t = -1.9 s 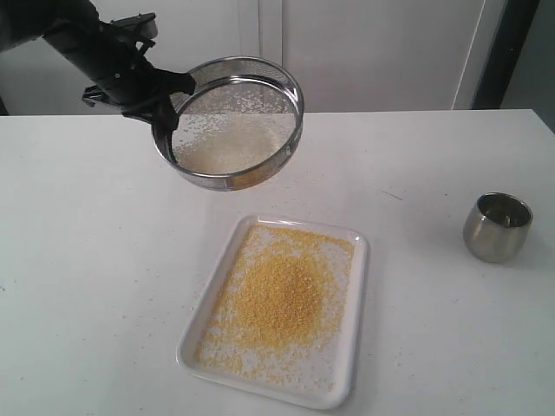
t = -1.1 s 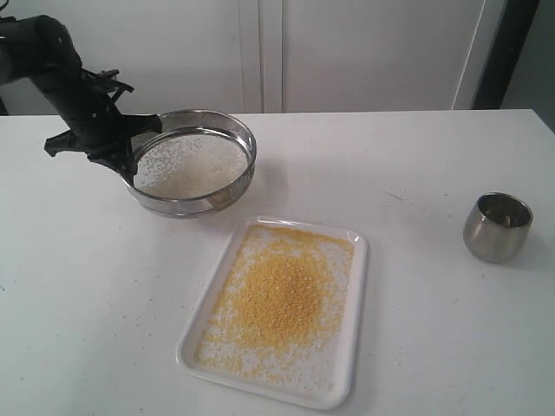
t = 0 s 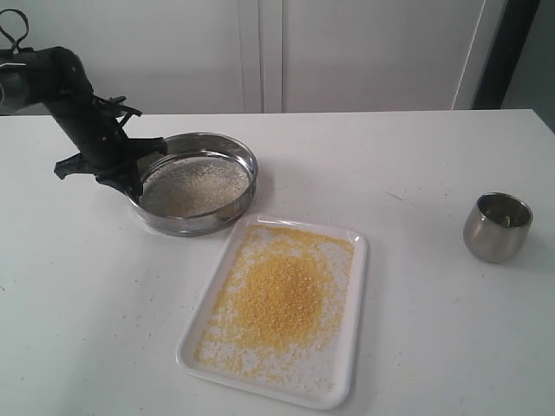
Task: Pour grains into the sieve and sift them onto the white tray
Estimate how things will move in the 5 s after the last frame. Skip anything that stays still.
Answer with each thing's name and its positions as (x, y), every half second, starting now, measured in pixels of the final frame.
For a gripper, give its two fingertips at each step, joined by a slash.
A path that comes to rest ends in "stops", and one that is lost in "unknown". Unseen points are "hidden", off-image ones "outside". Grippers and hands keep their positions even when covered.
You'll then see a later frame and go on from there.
robot's left gripper: (133, 188)/(143, 185) (132, 191)/(142, 188) (117, 196)/(161, 182) (109, 170)/(155, 156) (95, 149)/(120, 144) (73, 137)/(76, 136) (28, 152)/(32, 151) outside outside outside outside

